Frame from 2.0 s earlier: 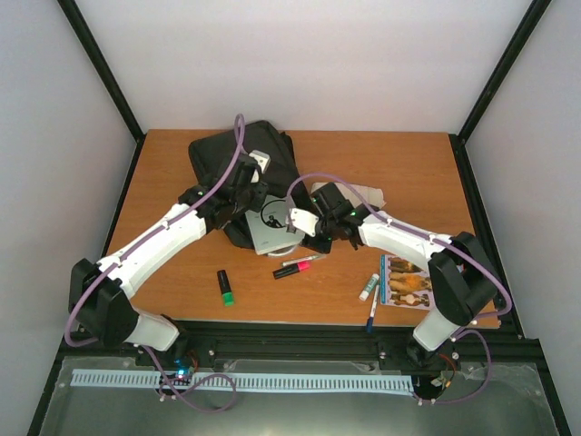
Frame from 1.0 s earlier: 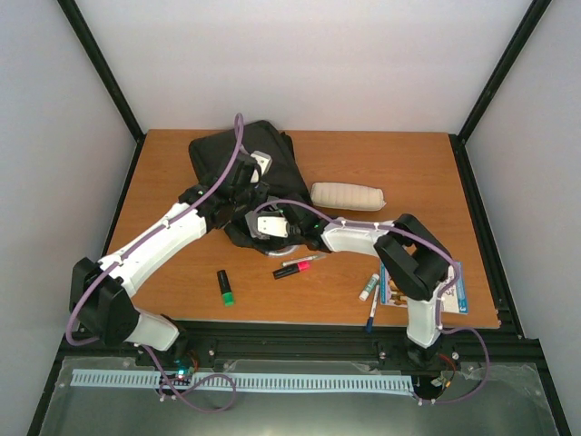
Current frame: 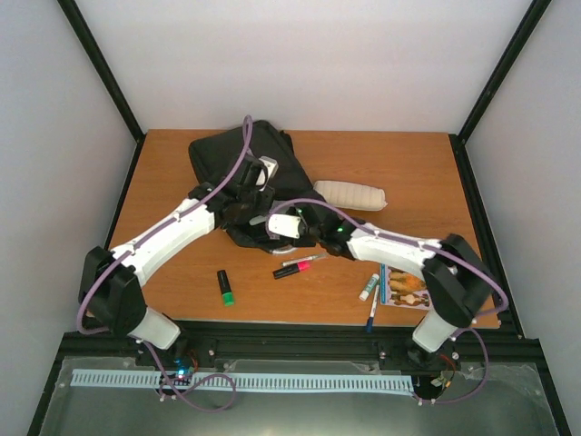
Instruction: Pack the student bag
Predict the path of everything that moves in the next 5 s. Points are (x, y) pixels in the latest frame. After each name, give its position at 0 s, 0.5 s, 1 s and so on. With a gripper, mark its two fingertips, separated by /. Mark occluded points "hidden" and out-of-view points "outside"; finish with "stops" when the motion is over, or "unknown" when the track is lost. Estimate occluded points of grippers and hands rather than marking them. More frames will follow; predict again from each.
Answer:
dog picture book: (423, 284) (423, 284) (423, 284) (423, 284) (423, 284) (423, 284) (423, 282) (420, 269) (409, 245) stops
robot's left gripper: (265, 193)/(265, 193) (260, 202)/(282, 210) (259, 206)/(290, 217) (283, 193)/(317, 205) (306, 223)/(334, 235) (337, 231)/(361, 243) (339, 238)/(362, 251) (339, 239)/(362, 251) (337, 234)/(362, 245) (355, 228)/(379, 232) (362, 236)/(385, 238)
robot's right gripper: (287, 230)/(288, 213) (330, 250)/(335, 233) (374, 231)/(388, 222) (403, 229)/(420, 224) (417, 258)/(439, 245) (431, 304)/(450, 281) (439, 316)/(455, 292) (448, 293)/(465, 271) (446, 242)/(470, 227) (449, 228)/(475, 226) (434, 248)/(448, 249)

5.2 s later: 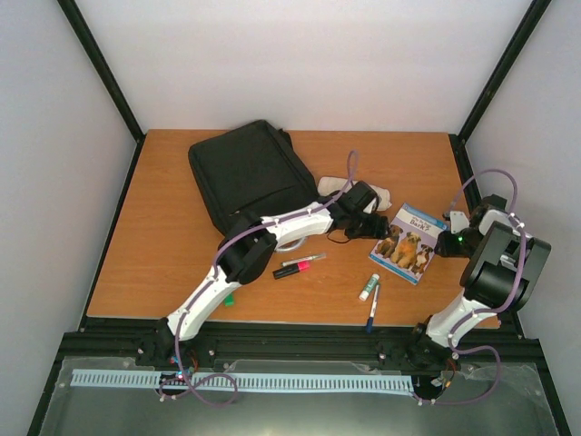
dog picture book: (409, 244) (410, 245) (413, 245) (407, 240) (385, 230) (336, 188) (345, 184) (350, 183) (349, 181) (344, 178) (341, 169)
robot's left gripper: (369, 236)/(390, 236) (382, 243)/(398, 241) (393, 244)/(400, 240) (393, 243)/(394, 243) (365, 229)/(365, 229) (312, 198)/(313, 198) (318, 190)/(319, 190) (321, 191)/(321, 191) (318, 190)/(318, 190) (313, 188)/(314, 188) (303, 186)/(313, 189)
robot's right gripper: (436, 252)/(447, 252) (437, 252)/(448, 252) (437, 252)/(448, 252) (434, 253)/(448, 253) (430, 226)/(452, 224) (381, 210)/(392, 202) (368, 193)/(366, 183) (366, 197)/(362, 187) (364, 204)/(361, 193) (361, 189)/(360, 187) (359, 180)/(359, 180)

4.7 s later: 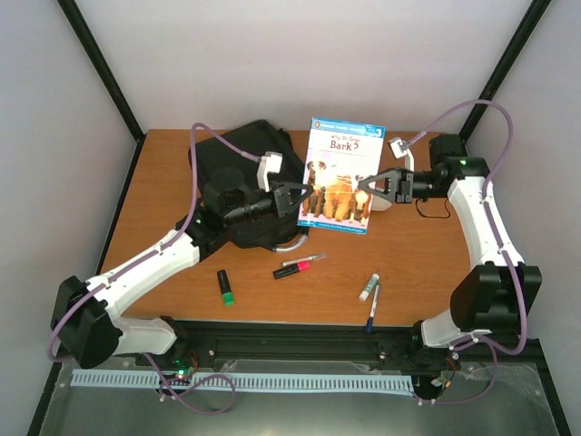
dog picture book: (341, 176) (341, 163) (360, 177) (370, 181) (369, 181) (369, 181) (365, 182) (350, 195) (326, 218) (302, 241) (282, 239)
robot's left gripper: (310, 188)/(311, 188) (288, 184)/(307, 187) (254, 196)/(282, 207) (261, 213)/(284, 233) (271, 212)/(287, 232) (275, 215)/(286, 230) (280, 214)/(280, 214) (270, 192)/(270, 192) (269, 190)/(270, 191) stops
robot's right gripper: (360, 185)/(359, 184) (358, 167)/(358, 167) (370, 180)/(371, 180) (378, 188)/(378, 188) (377, 188)/(377, 188) (376, 188)/(377, 188) (376, 188)/(376, 188) (361, 198)/(361, 198) (340, 241)/(340, 241) (316, 239)/(316, 239) (293, 234)/(293, 234)

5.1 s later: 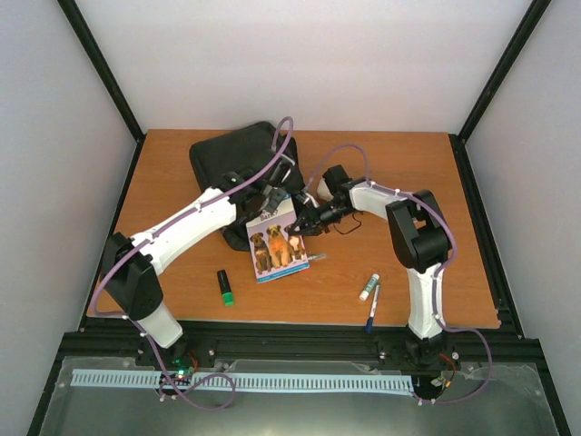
dog picture book: (277, 238) (286, 238) (290, 245) (290, 245) (289, 243) (278, 222) (273, 209) (268, 197) stops
robot's right gripper: (289, 234)/(289, 234) (295, 229)/(304, 228) (312, 240)/(322, 230) (316, 287)/(311, 266) (308, 279)/(302, 261) (286, 257)/(282, 243) (277, 238)/(276, 231) (276, 223)/(275, 221) (277, 234)/(274, 222) (331, 242)/(333, 229) (387, 203)/(393, 194)

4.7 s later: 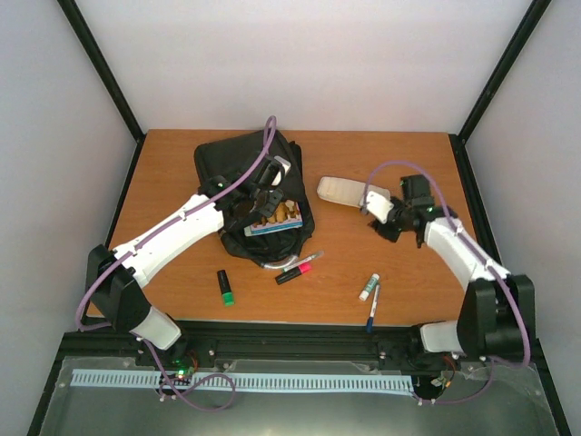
beige pencil case: (353, 193) (352, 197) (352, 201) (353, 217) (354, 233) (354, 236) (354, 229) (354, 215) (350, 222) (348, 231) (350, 228)
robot's right gripper: (369, 225)/(374, 215) (385, 191)/(392, 181) (373, 191)/(384, 183) (375, 220)/(381, 218) (382, 231)/(395, 224) (366, 261)/(376, 240) (367, 254)/(375, 233) (372, 226)/(375, 220) (365, 235)/(367, 232) (358, 244)/(367, 239) (357, 247)/(369, 237)

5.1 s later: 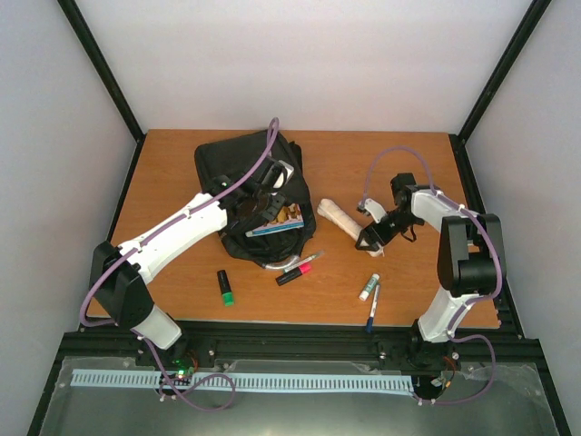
black backpack: (254, 195) (254, 195) (254, 195) (254, 195) (254, 195) (244, 192) (235, 200) (237, 202) (239, 207) (241, 212) (241, 212)
dog picture book: (267, 195) (267, 195) (267, 195) (267, 195) (267, 195) hidden hidden hidden hidden (256, 218) (255, 217)
beige pencil case: (350, 227) (359, 222) (338, 225) (305, 257) (290, 243) (275, 227) (276, 227) (286, 232) (284, 243) (282, 255) (276, 251)
pink highlighter: (293, 273) (293, 273) (293, 273) (293, 273) (293, 273) (293, 273) (294, 274) (295, 277) (297, 283) (299, 289) (300, 290)
robot's left gripper: (273, 198)/(274, 198) (274, 198)/(274, 198) (273, 198)/(273, 198) (272, 198)/(272, 198) (272, 197)/(272, 197) (270, 192)/(270, 192) (272, 195)/(272, 195) (275, 198)/(275, 198) (275, 203)/(275, 204) (261, 210)/(261, 211) (261, 211)/(261, 211)
robot's right gripper: (357, 248)/(370, 237) (368, 242)/(375, 236) (346, 249)/(349, 245) (319, 275)/(320, 273) (298, 255)/(300, 256) (271, 231)/(272, 236) (278, 233)/(286, 240) (296, 236)/(307, 231) (322, 263)/(329, 242) (319, 282)/(317, 253) (298, 295)/(291, 267)

